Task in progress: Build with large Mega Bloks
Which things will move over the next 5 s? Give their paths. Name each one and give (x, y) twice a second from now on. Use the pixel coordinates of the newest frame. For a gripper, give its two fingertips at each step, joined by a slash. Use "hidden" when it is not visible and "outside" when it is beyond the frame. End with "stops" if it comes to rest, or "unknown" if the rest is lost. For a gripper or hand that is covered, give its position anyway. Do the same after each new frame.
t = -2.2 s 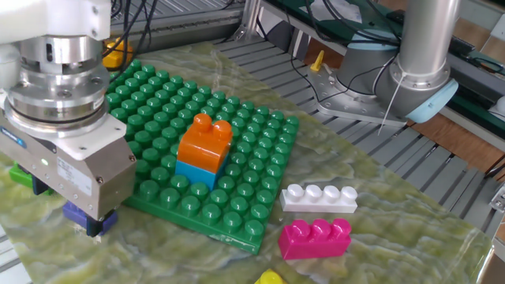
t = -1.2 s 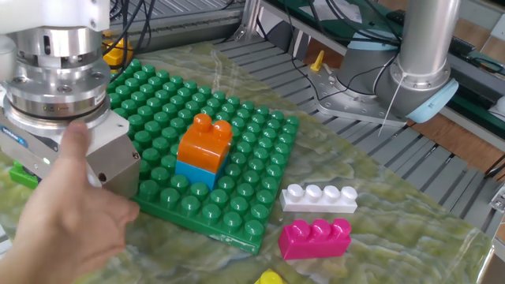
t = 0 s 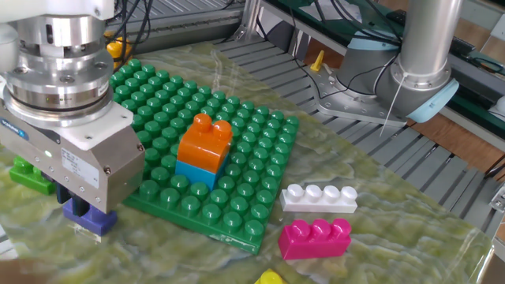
robot gripper: (62, 202)/(80, 215) (69, 196)/(86, 209) (65, 196)/(89, 213) (61, 196)/(91, 218) (58, 196)/(95, 222) (57, 195)/(99, 224) (59, 196)/(100, 225) (61, 197)/(103, 226) (64, 200)/(106, 228) stops

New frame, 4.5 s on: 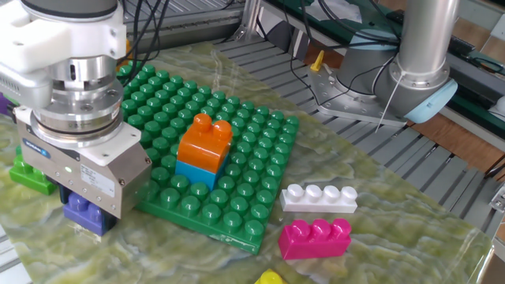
lavender two-stud block: (90, 215) (90, 215) (90, 215) (88, 215) (88, 215) (88, 214) (87, 214) (86, 212) (94, 201) (113, 177) (145, 143)
robot gripper: (65, 202)/(108, 230) (65, 203)/(107, 230) (64, 204)/(107, 231) (64, 205)/(106, 232) (64, 206)/(106, 233) (64, 206)/(105, 233) (65, 206)/(104, 233) (64, 204)/(103, 232) (71, 192)/(113, 220) (89, 169)/(135, 196) (120, 139)/(169, 161)

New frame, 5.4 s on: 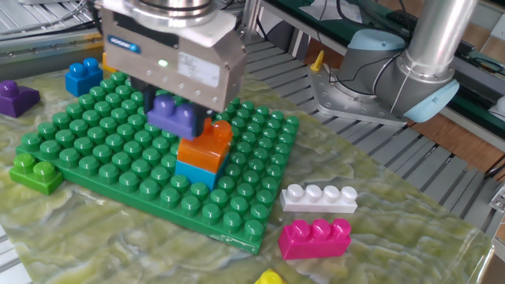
lavender two-stud block: (173, 118) (183, 112) (174, 119) (170, 121) (185, 109) (198, 103) (198, 104) (197, 104) (197, 104) (201, 100) (205, 102)
robot gripper: (148, 115)/(198, 135) (160, 110)/(207, 130) (151, 115)/(199, 137) (147, 117)/(195, 139) (161, 105)/(209, 127) (175, 100)/(222, 121) (175, 101)/(221, 122) (174, 101)/(220, 122) (175, 101)/(220, 122) (179, 95)/(224, 118) (183, 98)/(228, 120)

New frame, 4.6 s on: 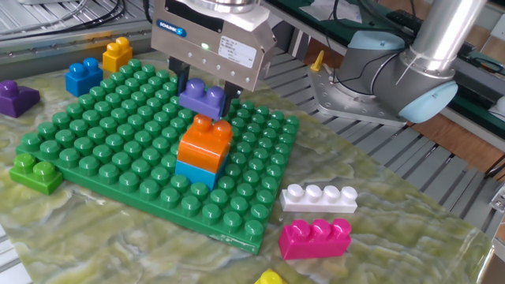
lavender two-stud block: (202, 99) (206, 103) (209, 107) (211, 109) (211, 112) (212, 113) (211, 114) (211, 115) (211, 116) stops
robot gripper: (180, 94)/(225, 117) (184, 99)/(228, 120) (187, 104)/(231, 124) (189, 108)/(233, 126) (189, 110)/(234, 128) (188, 112)/(234, 129) (188, 113)/(234, 130) (187, 113)/(233, 132) (187, 115)/(233, 133) stops

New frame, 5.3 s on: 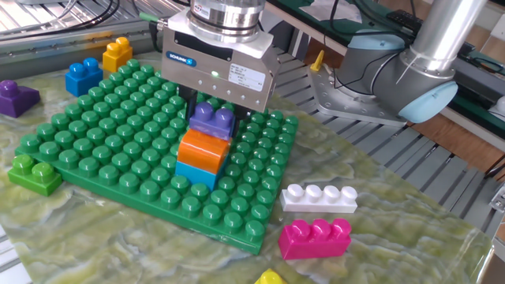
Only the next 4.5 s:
robot gripper: (189, 120)/(234, 137) (190, 122)/(235, 139) (190, 123)/(235, 139) (189, 124)/(235, 140) (189, 126)/(235, 141) (190, 125)/(236, 141) (187, 120)/(251, 138) (184, 106)/(255, 128) (174, 92)/(236, 121) (167, 84)/(223, 118)

